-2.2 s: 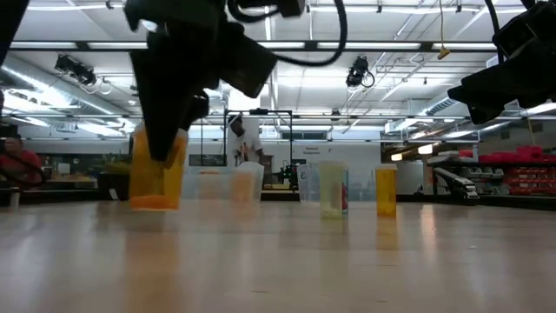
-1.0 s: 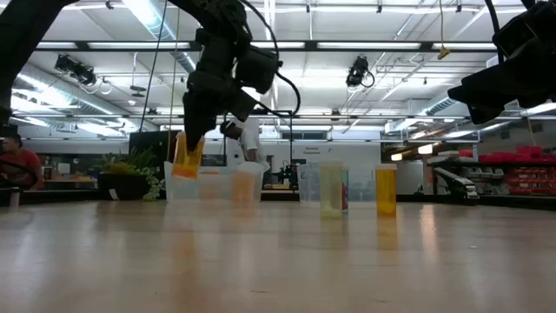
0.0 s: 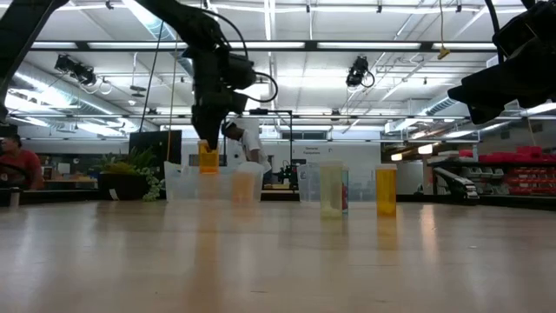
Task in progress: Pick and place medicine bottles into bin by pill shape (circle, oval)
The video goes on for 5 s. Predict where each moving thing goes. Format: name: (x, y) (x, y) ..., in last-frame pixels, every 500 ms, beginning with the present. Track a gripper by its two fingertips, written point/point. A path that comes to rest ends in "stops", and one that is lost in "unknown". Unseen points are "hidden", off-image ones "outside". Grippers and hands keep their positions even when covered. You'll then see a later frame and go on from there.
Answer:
orange pill bottle: (208, 157) (213, 174) (211, 183) (207, 184) stops
robot's left gripper: (209, 152)/(213, 149) (209, 163)/(213, 161) (210, 163)/(214, 161) (214, 161)/(218, 159) (245, 138)/(247, 133) (175, 118)/(170, 110) (25, 116)/(5, 110) outside outside outside (14, 190)/outside

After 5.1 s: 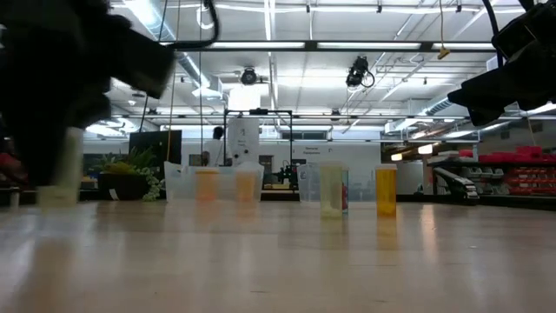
small pale pill bottle: (61, 170) (179, 151) (261, 141) (290, 145) (319, 149) (342, 141) hidden hidden hidden hidden (299, 180)
robot's left gripper: (53, 186)/(42, 184) (198, 168)/(198, 164) (276, 149)/(279, 146) (320, 139)/(322, 138) (330, 157)/(332, 159) (344, 145)/(346, 148) (329, 159)/(332, 160) (327, 178)/(330, 179) (330, 179)/(333, 181) (317, 176)/(320, 178) (298, 183)/(300, 184)

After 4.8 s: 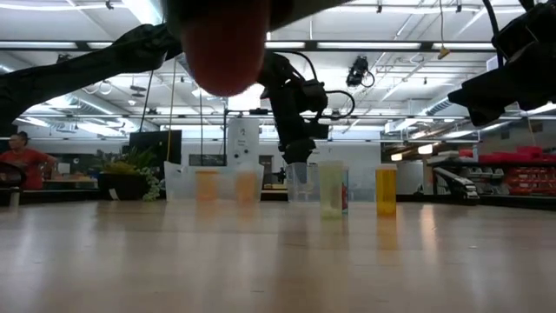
small pale pill bottle: (301, 179) (296, 181) (290, 183) stops
pink pill bottle with white cap: (341, 191) (341, 191) (341, 191) (341, 191) (341, 191) (341, 191) (341, 191) (341, 191) (341, 191) (345, 172) (333, 150)
robot's left gripper: (304, 181)/(305, 182) (289, 185)/(290, 186) (288, 185)/(289, 187) (288, 176)/(290, 178) (317, 143)/(317, 142) (327, 143)/(328, 136) (335, 156)/(341, 151) (332, 181)/(338, 180) (337, 188)/(344, 188) (342, 176)/(345, 176) (338, 141)/(344, 139)

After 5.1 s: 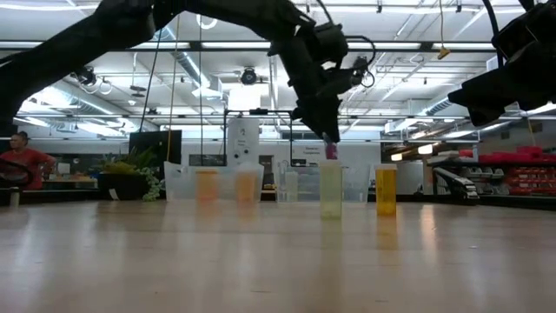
pink pill bottle with white cap: (330, 146) (321, 153) (317, 157) (313, 162) (310, 164) (308, 163) (312, 164) (315, 168) (314, 185) (309, 196) (308, 196)
robot's left gripper: (332, 143)/(337, 142) (323, 158)/(329, 157) (316, 169)/(321, 169) (315, 164)/(320, 165) (313, 166)/(314, 167) (314, 166)/(310, 169) (320, 165)/(317, 167) (323, 164)/(320, 167) (323, 164)/(319, 167) (315, 167)/(313, 170) (314, 152)/(313, 154)

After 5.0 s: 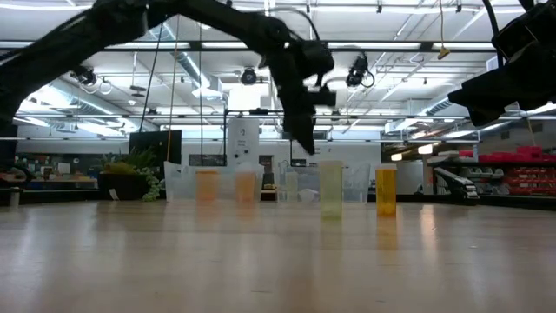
robot's left gripper: (314, 152)/(313, 154) (290, 112)/(290, 112) (246, 146)/(246, 146) (220, 163)/(220, 163) (197, 125)/(197, 125) (162, 122)/(162, 122) (133, 106)/(132, 106) (121, 62)/(121, 62) (120, 45)/(119, 45) (125, 49)/(125, 49) (125, 38)/(123, 36)
robot's right gripper: (461, 91)/(447, 101) (461, 91)/(447, 101) (461, 91)/(447, 101) (461, 91)/(447, 101) (461, 91)/(447, 101) (459, 91)/(446, 96) (457, 51)/(443, 64) (442, 44)/(429, 56) (393, 92)/(392, 99) (367, 128)/(372, 132) (325, 131)/(328, 132)

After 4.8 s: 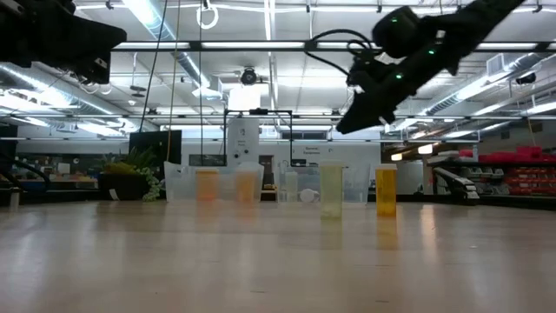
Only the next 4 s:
robot's left gripper: (124, 35)/(124, 34) (127, 41)/(121, 36) (125, 54)/(120, 55) stops
robot's right gripper: (337, 130)/(341, 133) (313, 136)/(314, 136) (319, 169)/(314, 166) (311, 174)/(306, 170) (313, 181)/(307, 178) (317, 191)/(308, 186) (309, 171)/(305, 169) (302, 173)/(306, 176) (297, 176)/(303, 179)

